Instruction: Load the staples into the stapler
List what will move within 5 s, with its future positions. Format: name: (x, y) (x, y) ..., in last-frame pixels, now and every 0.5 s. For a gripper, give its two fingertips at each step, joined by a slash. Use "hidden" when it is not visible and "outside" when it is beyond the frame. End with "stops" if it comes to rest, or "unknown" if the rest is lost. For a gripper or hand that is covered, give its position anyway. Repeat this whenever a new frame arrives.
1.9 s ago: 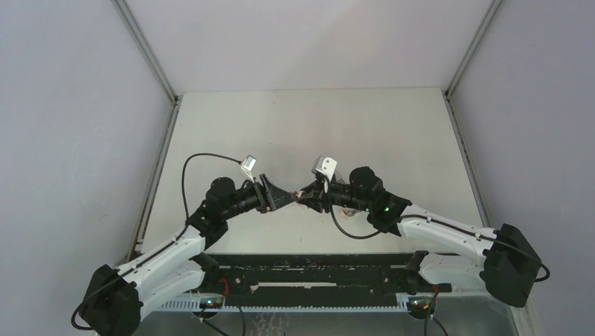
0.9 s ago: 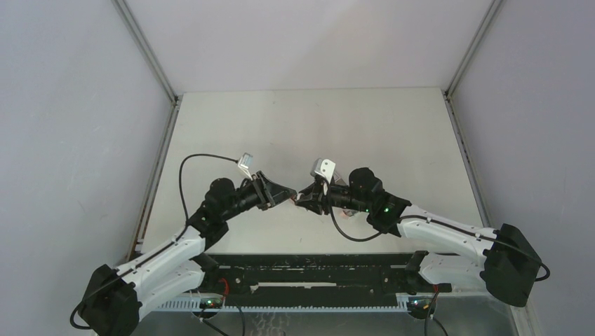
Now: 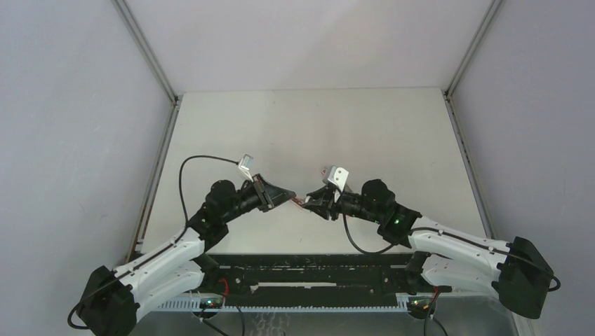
robot's left gripper: (293, 193)/(293, 192) (284, 189)/(284, 189) (279, 189)/(279, 189) (281, 198)/(281, 198) (293, 187)/(294, 187) (296, 192)/(296, 192) (293, 190)/(298, 193) (274, 173)/(287, 179) (258, 165)/(274, 169) (253, 169)/(270, 173) (242, 175)/(259, 176)
robot's right gripper: (304, 201)/(306, 196) (310, 209)/(312, 204) (310, 216)/(316, 208) (321, 209)/(330, 200) (330, 196)/(343, 191) (327, 198)/(339, 193) (321, 200)/(331, 196) (322, 206)/(329, 203) (324, 206)/(328, 204) (325, 205)/(327, 204) (312, 204)/(314, 204)

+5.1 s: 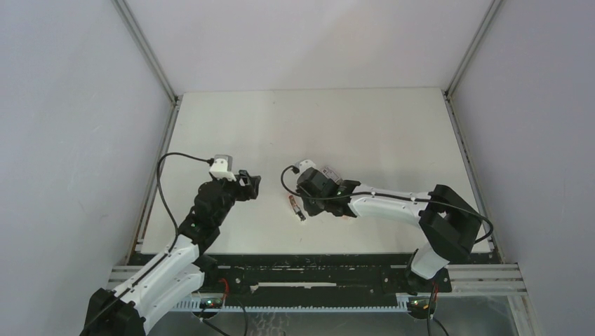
robot's left gripper: (241, 175)/(258, 176) (239, 174)/(257, 174) (239, 174)/(256, 174) (239, 174)/(256, 174) (239, 174)/(256, 174) (238, 174)/(256, 174) (237, 173)/(255, 173) (237, 173)/(255, 173) (237, 173)/(255, 173) (236, 172)/(254, 172) (275, 193)/(288, 193)
robot's right gripper: (306, 207)/(308, 206) (299, 209)/(301, 208) (297, 211)/(299, 210) (298, 211)/(300, 211) (297, 211)/(299, 210) (295, 212)/(302, 208) (297, 209)/(298, 208) (299, 211)/(299, 211) (299, 211)/(299, 211) (298, 211)/(298, 210) (316, 192)/(326, 188)

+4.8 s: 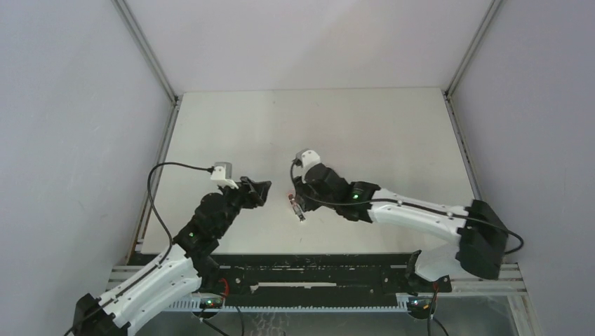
small pink stapler: hidden (351, 213) (351, 213) (353, 213) (343, 208) (325, 195) (319, 202) (314, 206) stops
robot's left gripper: (255, 181)/(269, 181) (316, 205)/(330, 203) (338, 212)/(354, 208) (343, 212)/(352, 209) (335, 205)/(338, 205) (319, 187)/(321, 189) (314, 194)/(315, 197) (313, 193)/(314, 195) (311, 181)/(317, 190) (309, 149)/(318, 160) (302, 154)/(309, 160)
robot's right gripper: (298, 198)/(304, 194) (356, 191)/(372, 189) (364, 189)/(381, 189) (367, 189)/(383, 189) (366, 189)/(382, 189) (362, 190)/(378, 190) (359, 192)/(373, 192) (357, 200)/(366, 199) (348, 190)/(352, 189) (344, 193)/(348, 192) (343, 193)/(346, 192)

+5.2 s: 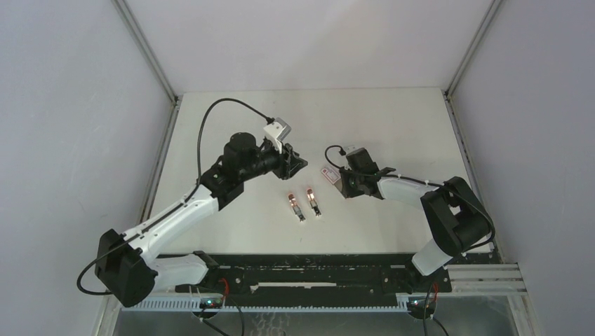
robot's left gripper: (300, 156)/(307, 161) (296, 162)/(302, 167) (287, 169)/(293, 173) (284, 172)/(291, 176) (282, 171)/(289, 175) (281, 172)/(288, 175) (304, 180)/(308, 184) (316, 183)/(318, 187) stops
robot's right gripper: (343, 192)/(345, 192) (343, 191)/(343, 191) (342, 188)/(346, 187) (339, 185)/(344, 184) (339, 187)/(343, 186) (340, 187)/(341, 187) (331, 167)/(333, 167) (320, 169)/(320, 168) (314, 174)/(314, 173) stops

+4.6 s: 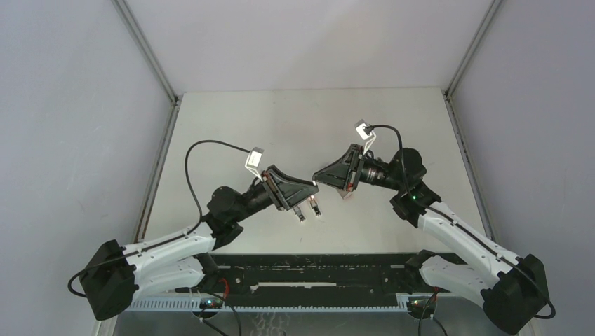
strip of staples: (314, 183) (314, 183) (314, 183) hidden hidden hidden hidden hidden (321, 227) hidden hidden
robot's left gripper: (317, 184)/(318, 187) (317, 184)/(317, 186) (317, 185)/(317, 185) (318, 221)/(320, 222) (318, 227)/(318, 229) (318, 232)/(319, 235) (317, 227)/(320, 234) (317, 215)/(321, 223) (300, 186)/(311, 196) (248, 180)/(267, 181) (241, 176)/(261, 175)
robot's right gripper: (312, 177)/(313, 175) (312, 177)/(312, 176) (315, 179)/(318, 173) (337, 178)/(343, 173) (343, 183)/(350, 179) (348, 182)/(356, 178) (349, 182)/(358, 179) (349, 188)/(358, 185) (337, 209)/(347, 206) (321, 225)/(330, 219) (317, 229)/(323, 223)

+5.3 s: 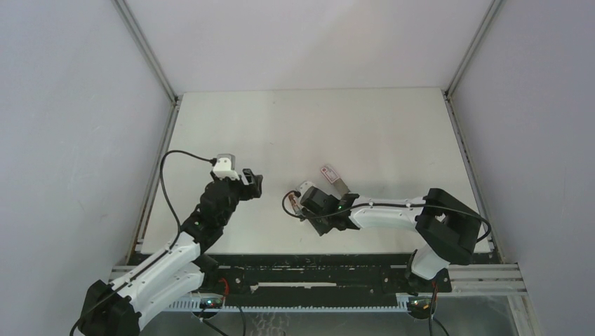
robot's right gripper: (317, 228)/(321, 224) (319, 226)/(320, 225) (314, 203)/(315, 202) stops

